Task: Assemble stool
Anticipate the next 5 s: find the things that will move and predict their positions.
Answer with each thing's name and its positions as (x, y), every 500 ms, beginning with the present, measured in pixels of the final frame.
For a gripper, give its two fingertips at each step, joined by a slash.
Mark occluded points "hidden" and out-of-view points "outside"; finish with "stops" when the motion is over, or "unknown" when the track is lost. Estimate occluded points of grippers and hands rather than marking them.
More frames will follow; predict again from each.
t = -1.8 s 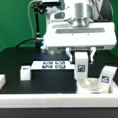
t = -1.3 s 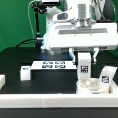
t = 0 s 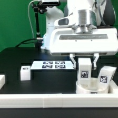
gripper: (79, 69)/(91, 69) (78, 69)/(90, 69) (75, 70)/(94, 70) (74, 64)/(97, 64) (71, 60)/(95, 59) (69, 60)/(92, 58) (71, 60)/(93, 58) (70, 61)/(92, 60) (67, 61)/(90, 60) (68, 62)/(91, 60) (69, 62)/(91, 61)

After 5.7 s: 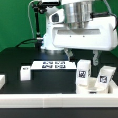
white stool leg: (84, 74) (84, 74) (84, 74) (85, 74) (88, 75) (90, 75) (91, 75) (91, 76) (91, 76) (89, 76) (88, 76)
white stool leg: (105, 78) (105, 78) (105, 78) (106, 78) (107, 78) (107, 78) (108, 78) (108, 78) (108, 78) stops
gripper: (73, 62)/(92, 64) (74, 66)/(94, 68) (79, 66)/(89, 67) (80, 66)/(90, 68) (85, 66)/(91, 69) (88, 66)/(91, 69) (92, 66)/(91, 69) (94, 67)/(89, 69) (94, 67)/(89, 69) (96, 62)/(89, 66) (94, 62)/(91, 65)

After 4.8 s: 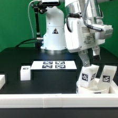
white stool leg: (88, 76) (88, 76) (88, 76) (88, 76) (88, 76) (88, 76) (88, 76) (88, 77) (86, 77) (82, 78) (81, 78)
white stool leg: (107, 77) (107, 77) (107, 77) (107, 77) (107, 77) (107, 77) (107, 77) (107, 78) (105, 78) (103, 78) (103, 79)
round white stool seat: (93, 88) (93, 88) (93, 88) (93, 88) (93, 88) (93, 88) (93, 88) (92, 88) (91, 88) (88, 88) (90, 88)
gripper: (96, 61)/(89, 65) (88, 62)/(93, 65) (83, 63)/(98, 63) (79, 64)/(100, 63) (79, 66)/(102, 63) (77, 68)/(97, 64) (77, 70)/(92, 66) (80, 69)/(88, 67) (78, 69)/(86, 67) (74, 69)/(85, 68) (74, 69)/(86, 69)

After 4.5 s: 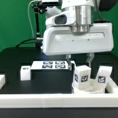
white stool leg: (82, 78) (81, 78) (81, 78) (83, 77) (86, 77) (84, 77) stops
white stool leg: (103, 78) (103, 79) (105, 79) (107, 79) (110, 79) (108, 78) (108, 78) stops
round white stool seat: (88, 88) (90, 88) (91, 89) (93, 89) (94, 89) stops
gripper: (74, 69)/(85, 68) (74, 69)/(86, 69) (76, 68)/(88, 69) (86, 68)/(94, 69) (88, 67)/(93, 69) (89, 68)/(88, 70) (91, 68)/(88, 70) (93, 65)/(88, 69) (91, 61)/(91, 64) (84, 62)/(96, 63) (80, 61)/(100, 60)

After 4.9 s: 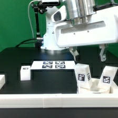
white stool leg: (83, 77) (83, 77) (83, 77) (83, 77) (83, 77) (84, 76) (84, 76) (84, 77) (84, 77) (85, 77) (86, 77)
gripper: (80, 61)/(100, 60) (77, 62)/(100, 60) (78, 63)/(99, 60) (78, 66)/(95, 62) (78, 71)/(90, 66) (80, 73)/(87, 69) (78, 72)/(86, 70) (78, 72)/(89, 71) (79, 72)/(91, 72) (80, 71)/(91, 72) (85, 71)/(92, 73)

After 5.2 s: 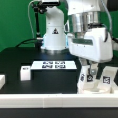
gripper: (87, 71)/(92, 74) (89, 71)/(90, 74) (91, 71)/(87, 75) (91, 67)/(86, 73) (89, 66)/(89, 71) (82, 67)/(96, 69) (79, 67)/(99, 68) (77, 70)/(99, 67) (76, 70)/(97, 66) (78, 75)/(93, 71) (80, 75)/(89, 72)

